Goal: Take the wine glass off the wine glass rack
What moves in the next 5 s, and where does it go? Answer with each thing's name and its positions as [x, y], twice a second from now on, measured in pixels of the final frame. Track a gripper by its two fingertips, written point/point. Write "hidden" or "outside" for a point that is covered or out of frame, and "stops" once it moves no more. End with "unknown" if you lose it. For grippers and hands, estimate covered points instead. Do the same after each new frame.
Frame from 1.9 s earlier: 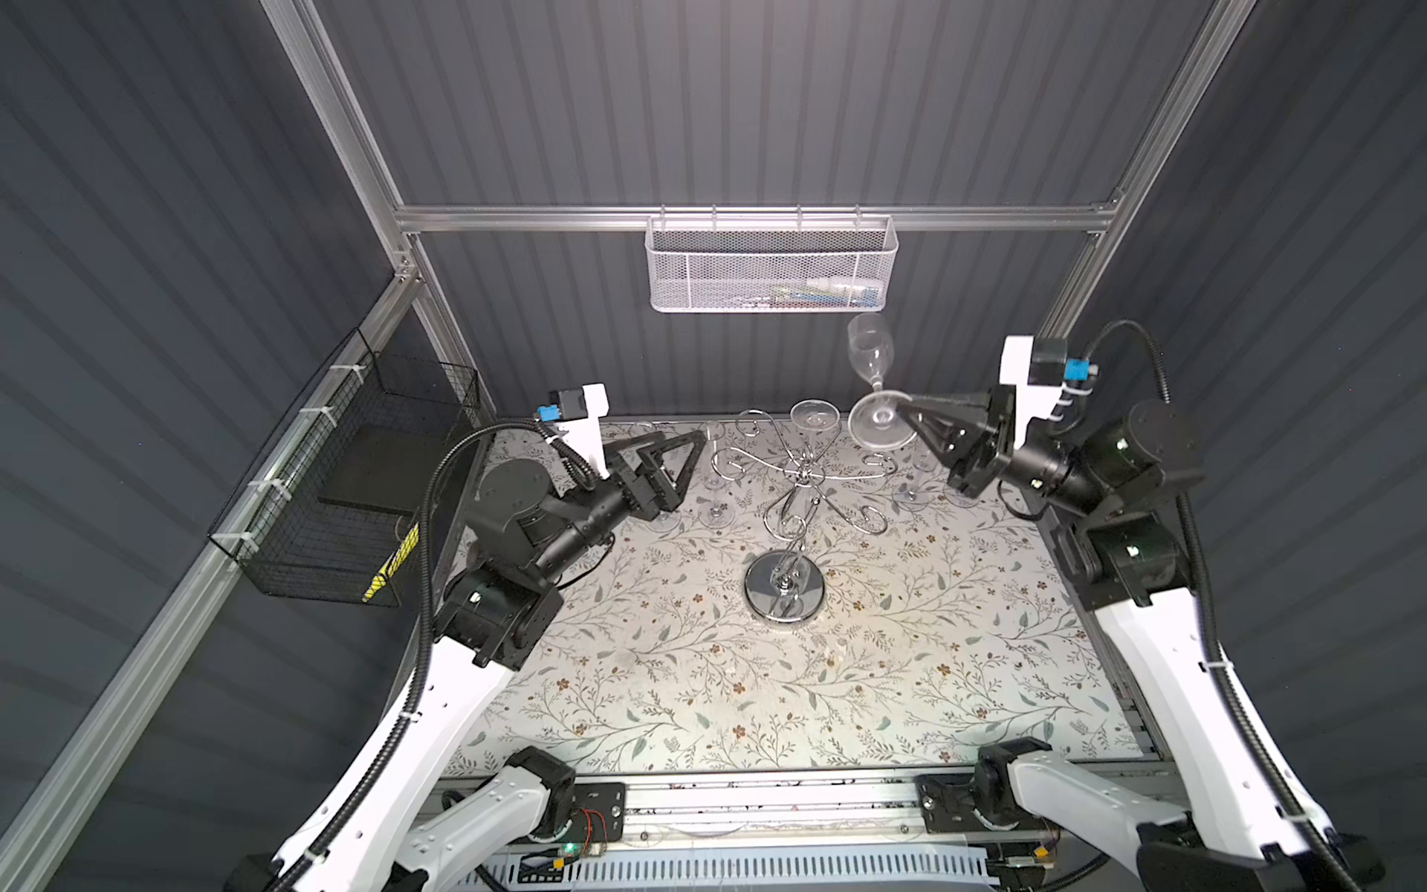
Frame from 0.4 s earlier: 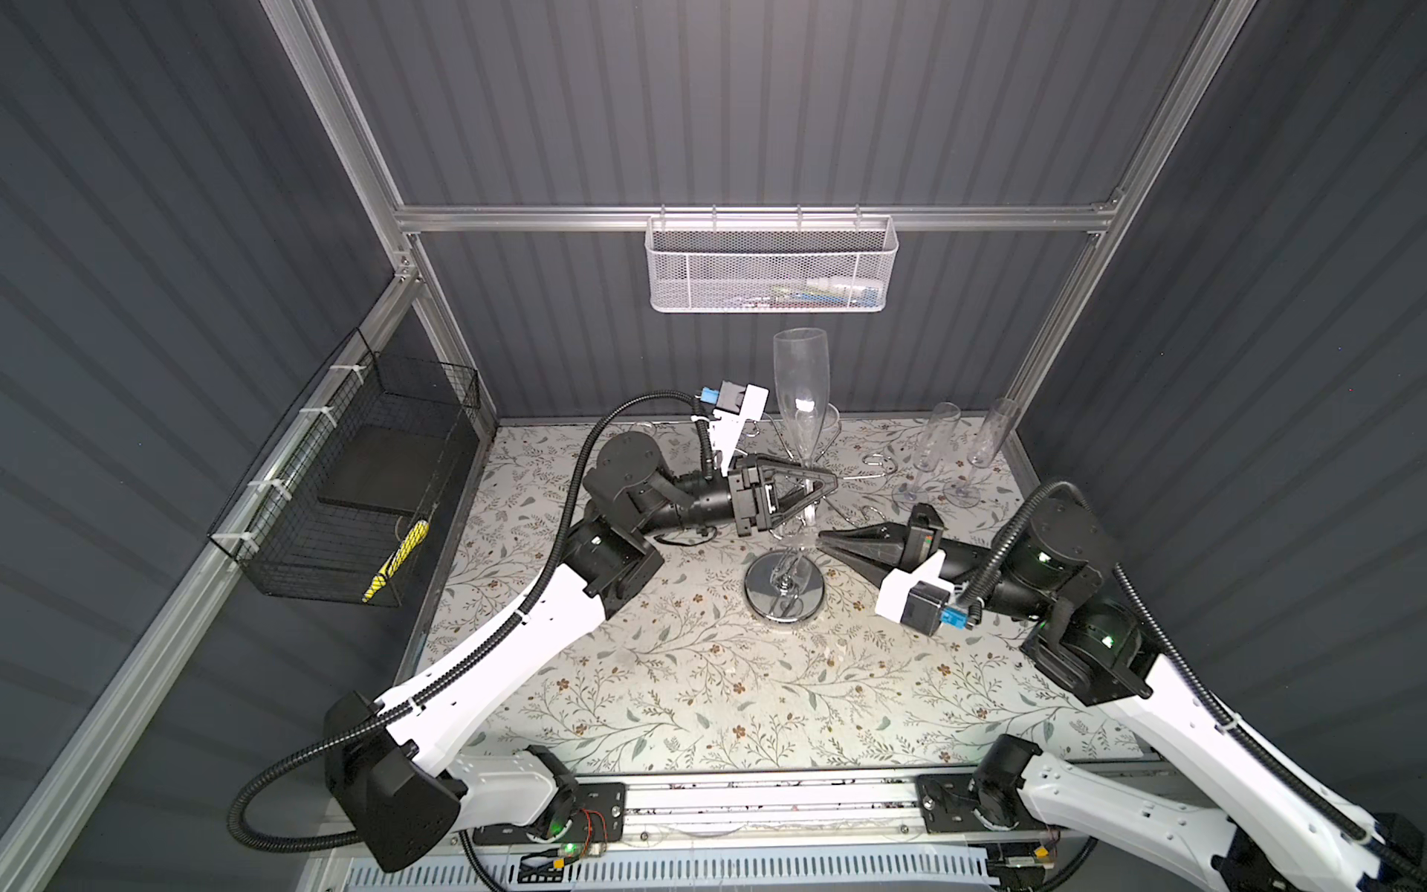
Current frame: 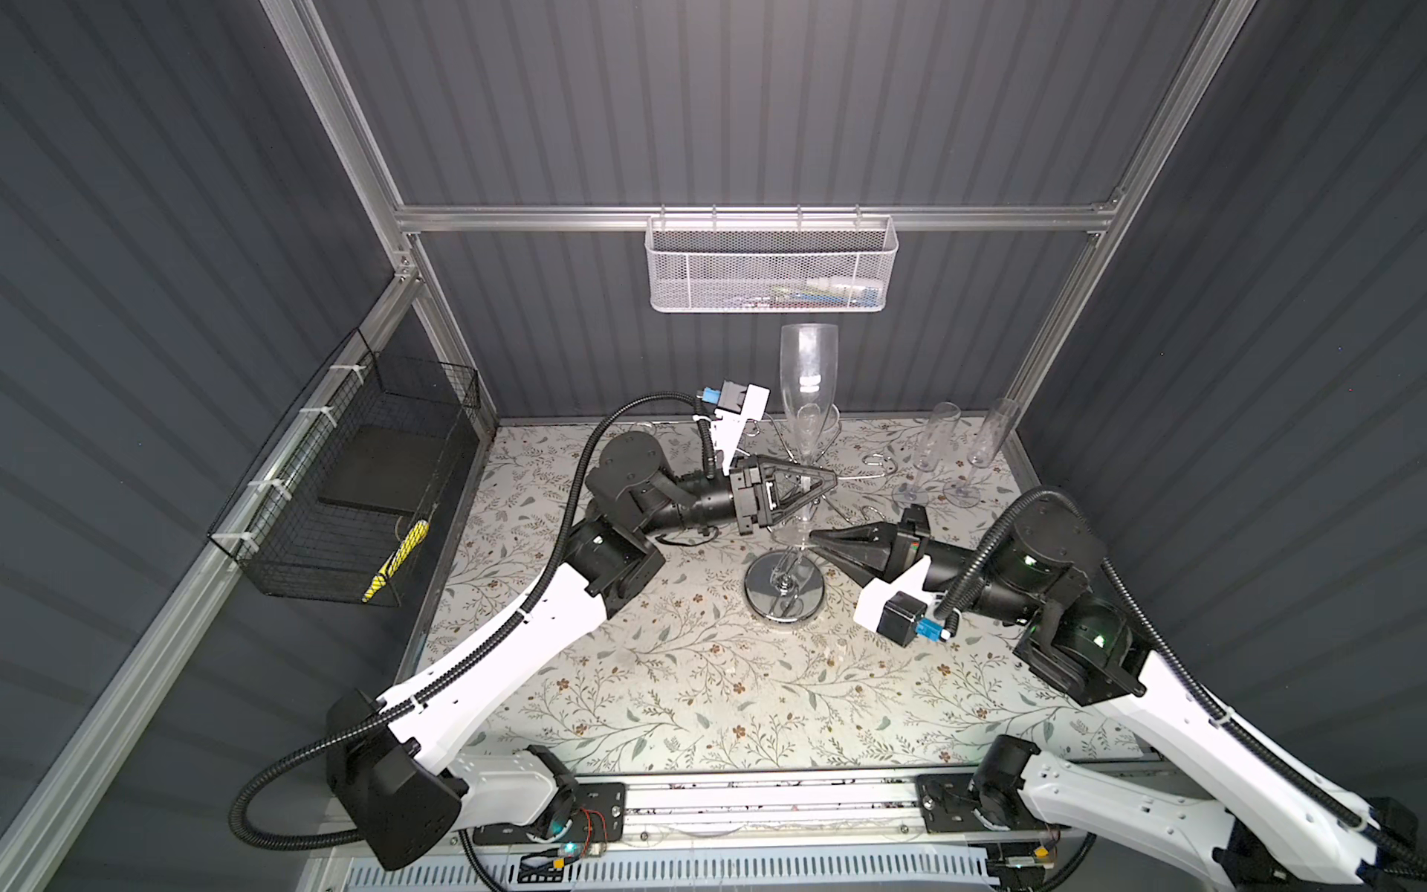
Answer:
clear wine glass: [807, 426] [789, 426] [771, 431] [779, 438] [798, 442] [817, 444] [833, 442] [840, 442] [845, 440] [879, 429] [957, 413]
robot's left gripper: [834, 478]/[835, 480] [819, 476]/[821, 479] [779, 479]/[783, 483] [779, 485]/[783, 491] [784, 487]/[788, 493] [796, 491]/[800, 497] [809, 488]/[813, 495] [811, 488]/[816, 495] [803, 472]/[823, 505] [769, 454]/[801, 506] [694, 457]/[739, 504]
robot's right gripper: [809, 541]/[811, 534] [806, 549]/[846, 463] [838, 446]/[904, 375] [839, 411]/[895, 359] [817, 409]/[855, 371] [790, 415]/[814, 390] [804, 411]/[821, 392] [811, 414]/[827, 394] [816, 414]/[832, 392] [850, 401]/[869, 376] [945, 382]/[983, 356]

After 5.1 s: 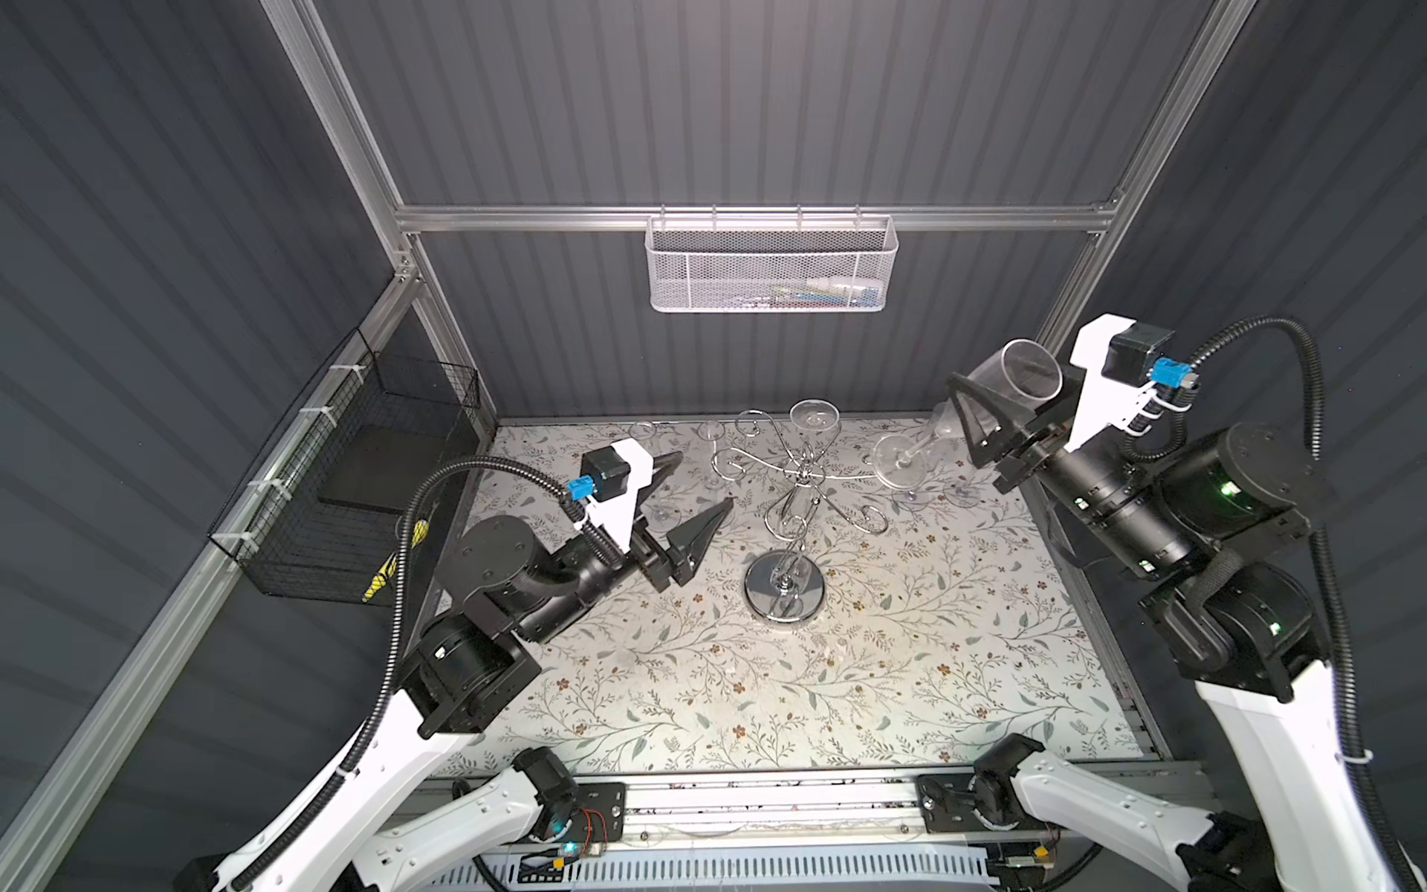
clear wine glass: [974, 410] [992, 406] [959, 419] [924, 437] [907, 449] stops
robot's left gripper: [684, 457]/[731, 502] [665, 463]/[716, 502] [655, 461]/[709, 494] [639, 454]/[697, 479] stops
robot's right gripper: [951, 377]/[994, 353] [974, 368]/[1021, 356] [944, 398]/[984, 391] [899, 429]/[932, 421] [876, 438]/[905, 431] [867, 443]/[896, 436] [867, 445]/[895, 439] [865, 447]/[894, 440] [862, 449]/[895, 441] [857, 446]/[906, 435] [872, 423]/[927, 408]

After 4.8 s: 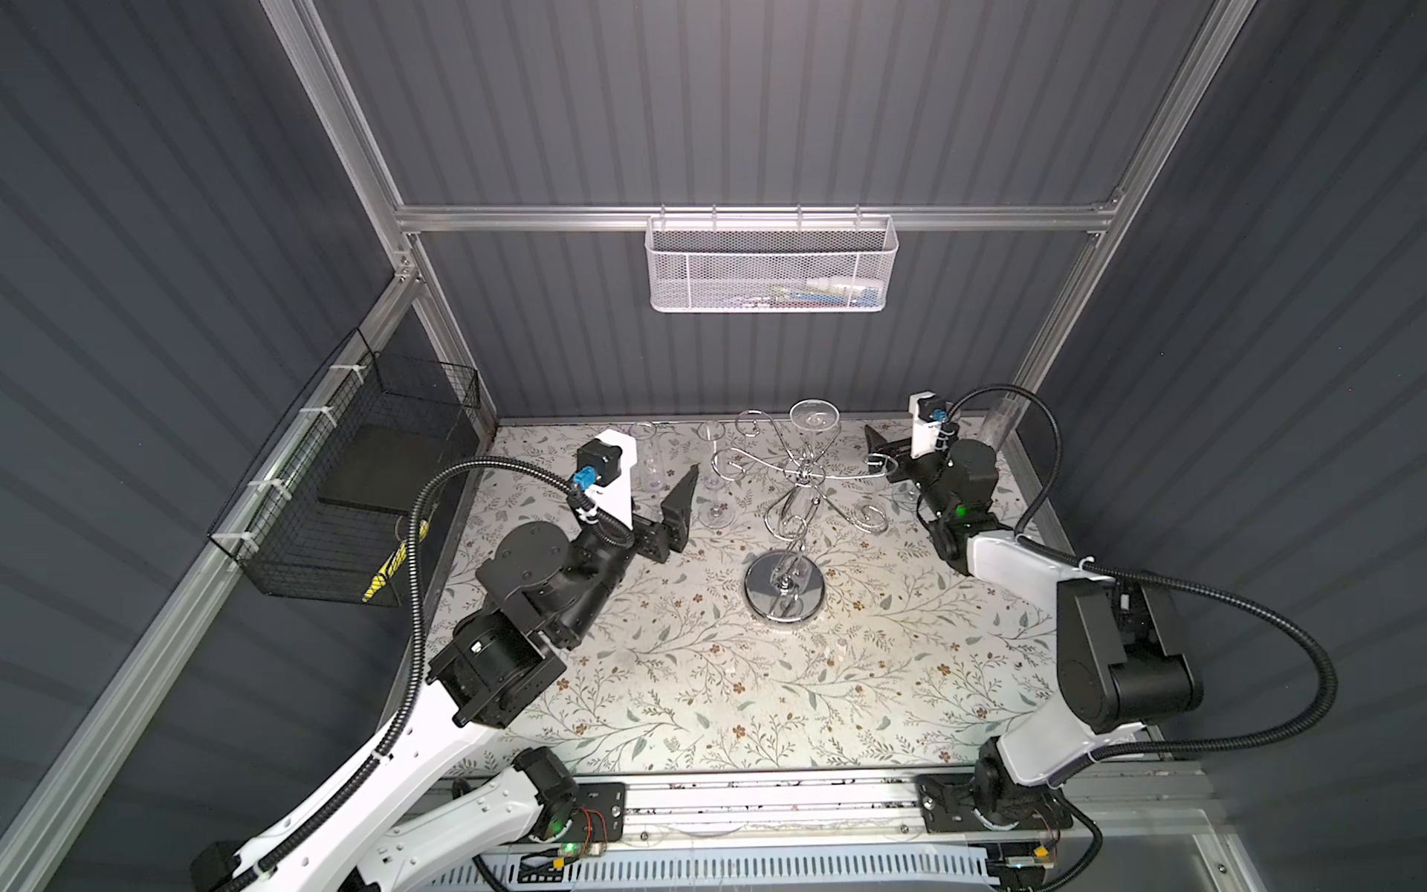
robot's left gripper: [637, 448]/[696, 470] [638, 448]/[697, 474] [658, 433]/[717, 465] [707, 396]/[764, 429] [703, 334]/[753, 350] [725, 346]/[764, 353] [685, 365]/[730, 377] [675, 387]/[721, 399] [667, 396]/[714, 409] stops
robot's right gripper: [865, 428]/[919, 414] [887, 423]/[946, 408] [925, 443]/[991, 432] [951, 486]/[1016, 481] [946, 506]/[1007, 502] [945, 491]/[1001, 486] [877, 393]/[904, 397] [844, 388]/[854, 394] [829, 391]/[837, 399] [817, 396]/[823, 404] [815, 400]/[819, 405]

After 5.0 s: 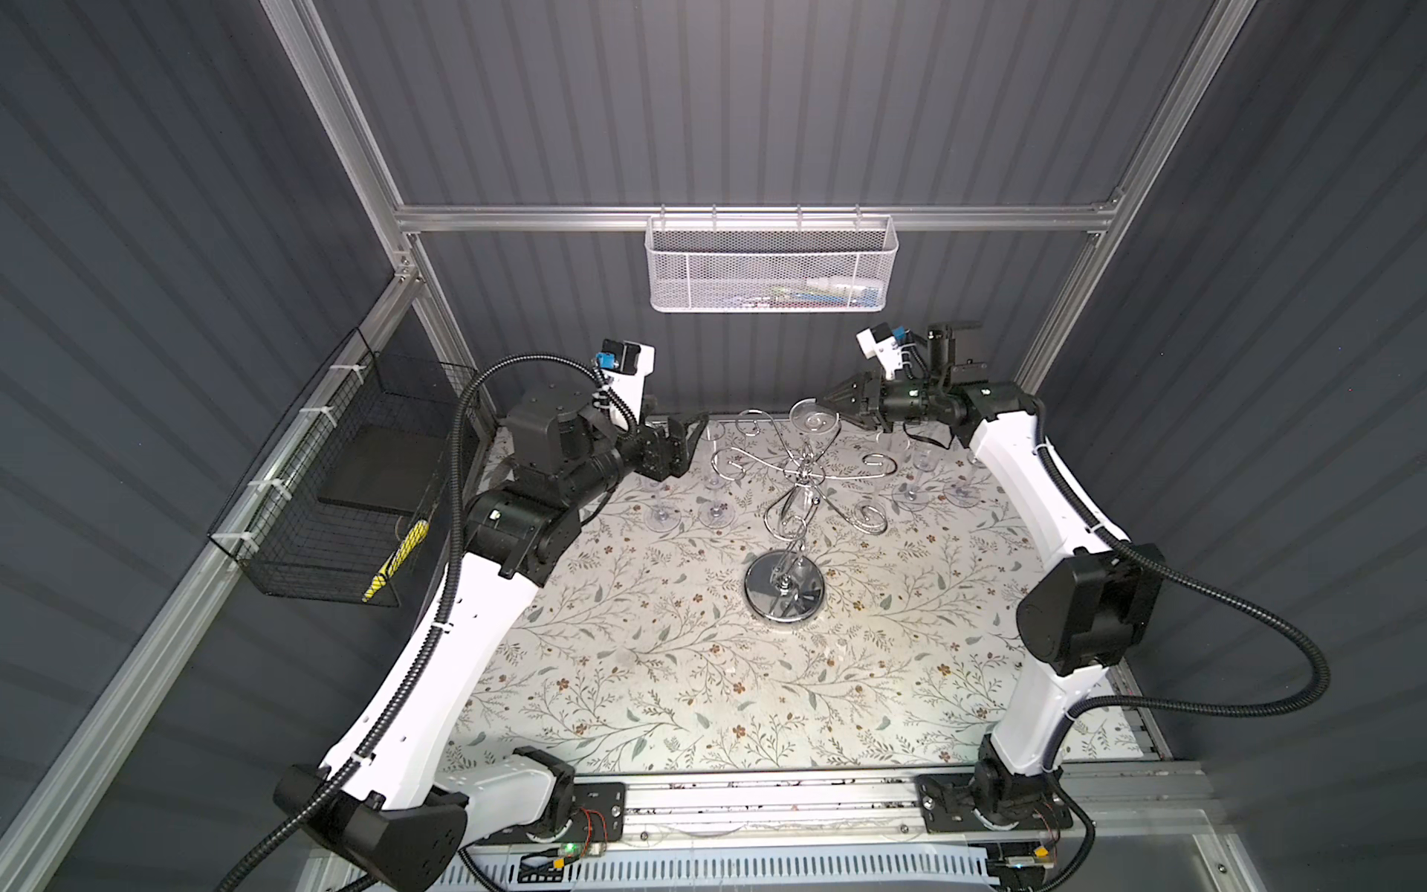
clear wine glass: [809, 448] [808, 448] [807, 448] [810, 438] [817, 435] [822, 438] [814, 439] [801, 415] [804, 368] [812, 360] [807, 375]
robot's left gripper: [657, 401]/[706, 416] [657, 401]/[706, 417] [656, 405]/[705, 420] [656, 405]/[705, 420] [656, 405]/[704, 421] [655, 407]/[704, 422] [654, 409]/[703, 424] [648, 413]/[697, 427] [653, 421]/[694, 421] [691, 408]/[707, 394] [747, 410]/[746, 388]
robot's right gripper: [815, 400]/[819, 405] [816, 402]/[818, 405] [818, 401]/[819, 403] [824, 390]/[825, 392] [835, 384]/[836, 386] [846, 390]/[846, 392] [836, 401]/[836, 403] [810, 379]/[811, 382] [816, 325]/[816, 327] [838, 333]/[838, 332] [838, 380]/[838, 376]

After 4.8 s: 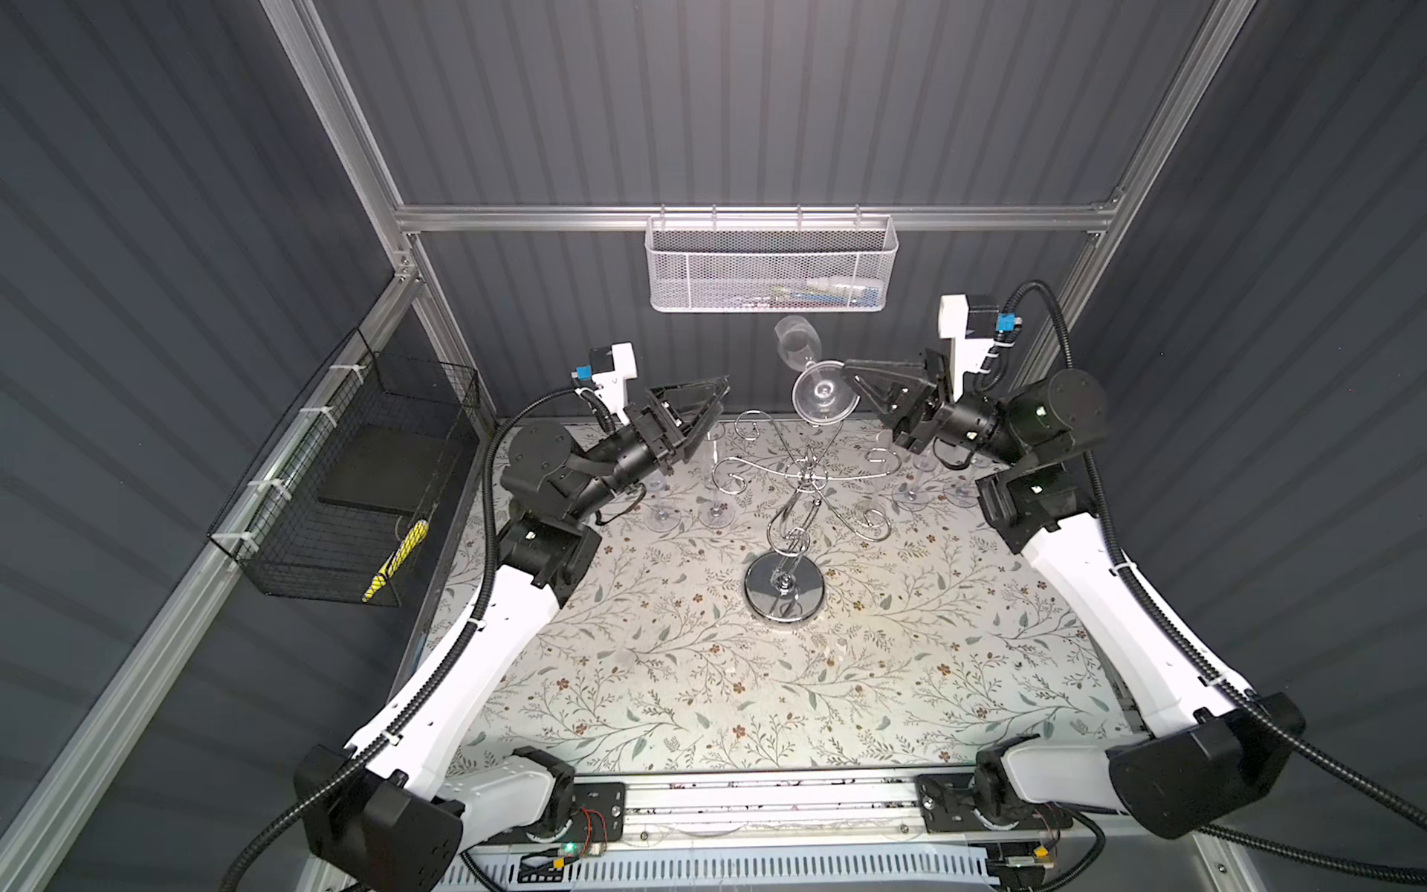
clear wine glass: [814, 372] [797, 379] [785, 384] [784, 380] [783, 375] [707, 357] [722, 426] [727, 439] [735, 446] [748, 440] [846, 405]
robot's left gripper: [721, 403]/[723, 383] [790, 415]/[785, 393] [807, 409]/[796, 391] [812, 409]/[809, 405] [810, 420]/[810, 418] [742, 424]/[745, 426] [716, 477]/[721, 482] [712, 494]/[717, 499] [710, 496]/[714, 501] [665, 477]/[714, 520] [608, 481]/[668, 510]
robot's right gripper: [843, 371]/[843, 367] [832, 398]/[832, 393] [827, 437]/[827, 430] [826, 446]/[827, 439] [836, 490]/[857, 397] [862, 414]/[883, 349] [735, 443]/[754, 394] [695, 439]/[716, 401] [701, 420]/[716, 395] [706, 421]/[721, 392] [818, 380]/[848, 336]

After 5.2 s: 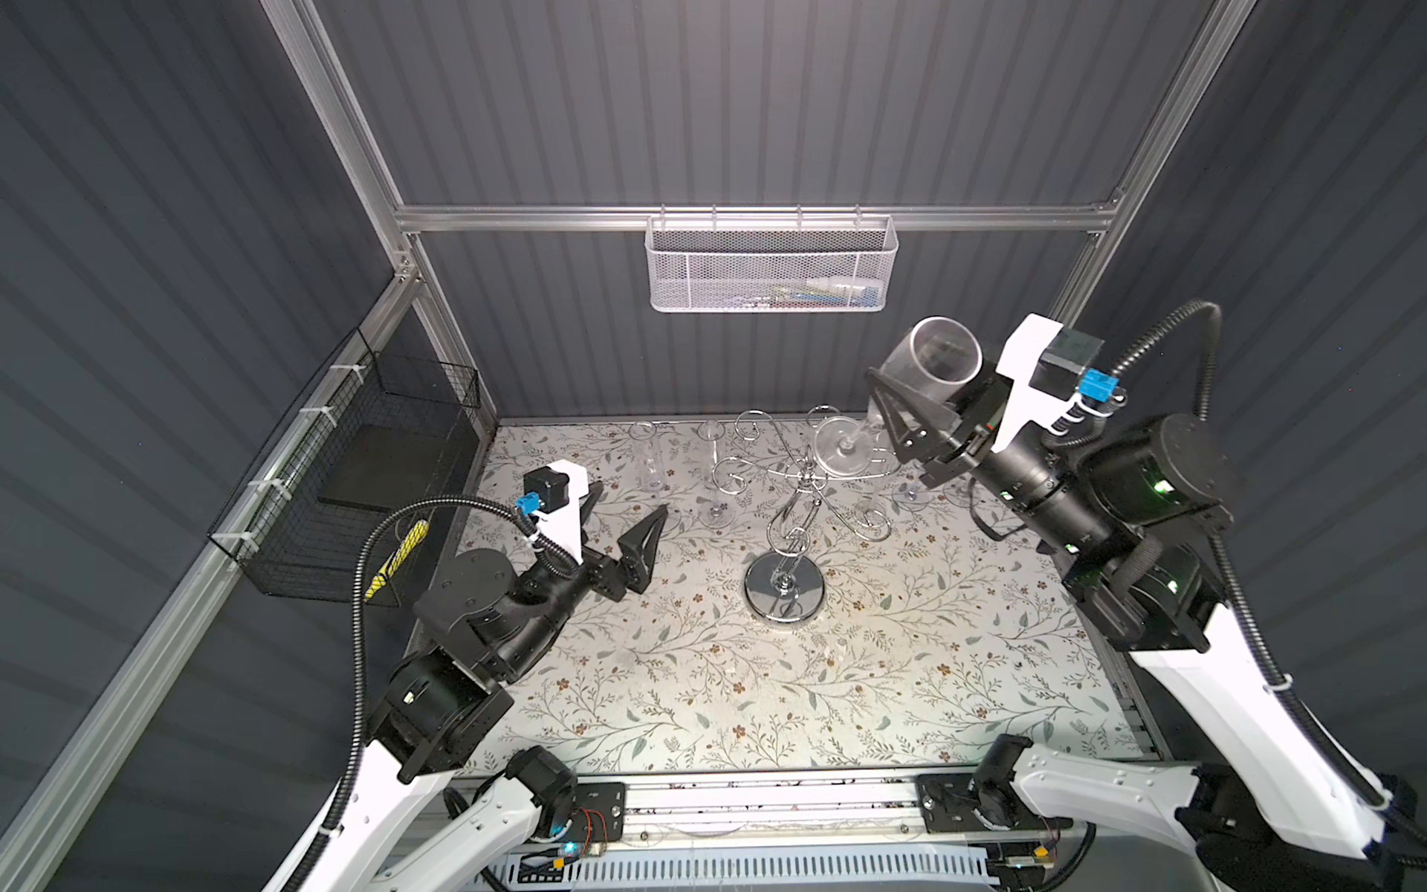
clear wine glass: [901, 395] [994, 430] [965, 465] [936, 500] [916, 502] [908, 501] stops
robot's left gripper: [607, 485]/[667, 509] [614, 482]/[672, 500] [631, 469]/[688, 484] stops
robot's right gripper: [870, 372]/[910, 330] [960, 397]/[1011, 374] [953, 446]/[996, 437] [905, 487]/[938, 480] [882, 491]/[911, 484] [873, 492]/[901, 484] stops

